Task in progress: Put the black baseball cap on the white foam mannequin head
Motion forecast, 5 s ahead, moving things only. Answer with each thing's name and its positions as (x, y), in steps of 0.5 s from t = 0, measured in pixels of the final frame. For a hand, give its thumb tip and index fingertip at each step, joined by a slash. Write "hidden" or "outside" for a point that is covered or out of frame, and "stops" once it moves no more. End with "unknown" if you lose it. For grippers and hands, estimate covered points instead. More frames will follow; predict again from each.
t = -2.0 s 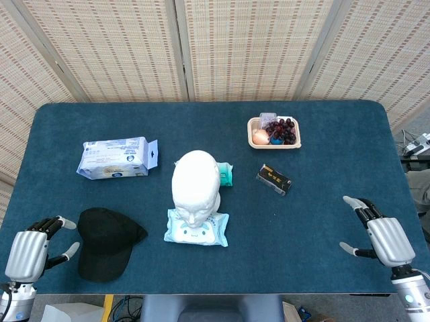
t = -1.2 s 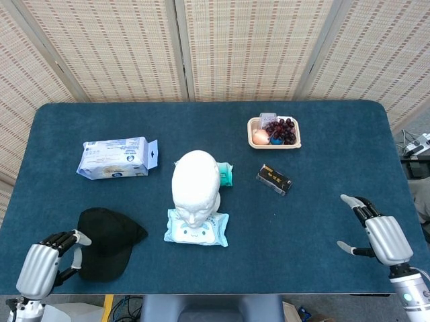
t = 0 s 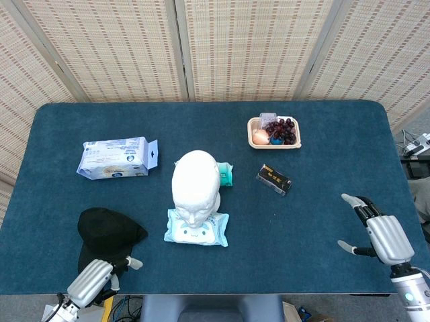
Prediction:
black baseball cap: (107, 243) (107, 243) (106, 236) (103, 229) (101, 226) (99, 235) stops
left robot hand: (114, 276)/(142, 266) (118, 260)/(143, 250) (112, 248)/(136, 237) (105, 237)/(127, 225) (95, 231)/(116, 217) (89, 243)/(112, 228) (96, 265)/(101, 238) (98, 276)/(101, 248) (101, 283)/(105, 254) (102, 282)/(105, 256) (102, 278)/(104, 255)

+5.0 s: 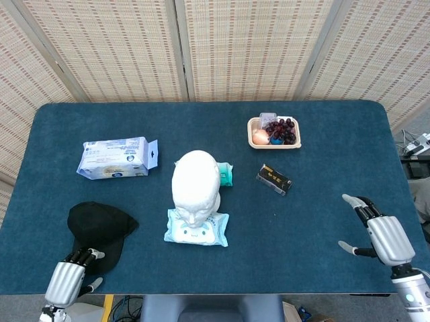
black baseball cap: (99, 235) (99, 235) (99, 235) (100, 232) (101, 227) (101, 227) (102, 232) (93, 230) (84, 228) (80, 207) (84, 203)
left robot hand: (102, 278)/(104, 255) (101, 276)/(103, 253) (100, 273)/(101, 250) (98, 269)/(97, 249) (96, 263)/(98, 250) (92, 260)/(95, 249) (79, 256)/(83, 246) (67, 249)/(70, 240) (56, 242)/(58, 233) (51, 238)/(52, 227) (50, 229)/(52, 219)

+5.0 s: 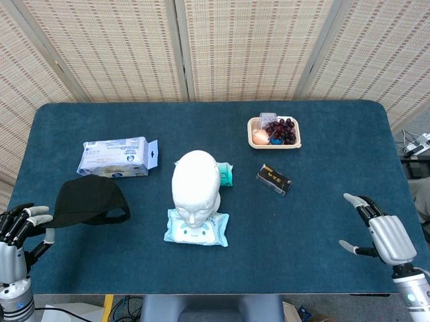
black baseball cap: (84, 203) (83, 186) (93, 181) (101, 180) (104, 175) (118, 164) (136, 153) (144, 143) (149, 131) (163, 128) (176, 125)
left robot hand: (50, 228)/(52, 218) (49, 216)/(52, 205) (56, 212)/(58, 200) (59, 211)/(61, 199) (64, 205)/(65, 193) (80, 191)/(81, 180) (99, 176)/(101, 164) (109, 162)/(111, 151) (114, 150)/(117, 140) (137, 147)/(141, 137) (162, 146)/(164, 136)
right robot hand: (339, 241)/(344, 195) (340, 241)/(344, 194) (340, 240)/(345, 194) (340, 240)/(345, 194) (340, 240)/(345, 194) (341, 240)/(346, 193) (344, 239)/(350, 192) (346, 238)/(353, 191) (346, 239)/(353, 192) (349, 238)/(357, 190) (351, 237)/(360, 189)

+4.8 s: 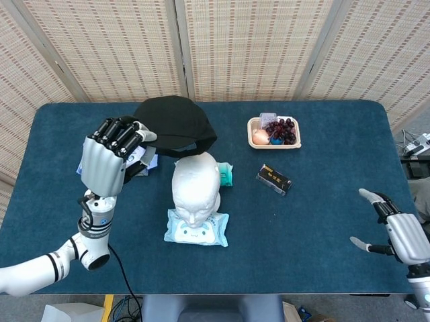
black baseball cap: (172, 127) (182, 121) (185, 134) (188, 141) (189, 148) (195, 163) (205, 174) (207, 176) (203, 182) (199, 188) (196, 192)
left robot hand: (152, 147)/(157, 137) (177, 144)/(175, 135) (183, 167)/(186, 154) (189, 180)/(194, 166) (192, 189)/(196, 175) (201, 210)/(204, 194) (210, 222)/(219, 212) (213, 222)/(223, 213) (212, 226)/(222, 216) (209, 231)/(218, 221) (206, 235)/(218, 221)
right robot hand: (350, 237)/(359, 190) (353, 237)/(363, 188) (354, 237)/(365, 188) (359, 237)/(369, 189) (363, 236)/(372, 190) stops

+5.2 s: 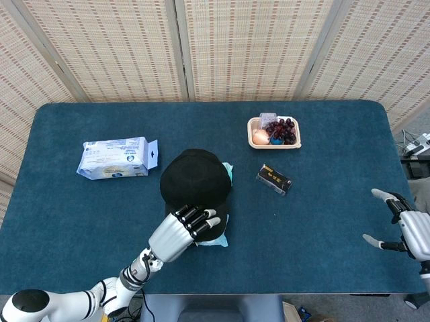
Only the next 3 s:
left robot hand: (205, 237)/(220, 220) (197, 239)/(215, 213) (188, 242)/(203, 214) (171, 241)/(181, 213) (140, 235)/(144, 203) (107, 234)/(105, 197) (78, 240)/(73, 203)
right robot hand: (363, 235)/(372, 190) (362, 235)/(370, 191) (361, 236)/(369, 191) (359, 236)/(367, 191) (357, 237)/(363, 193) (355, 238)/(360, 194) (351, 239)/(355, 195)

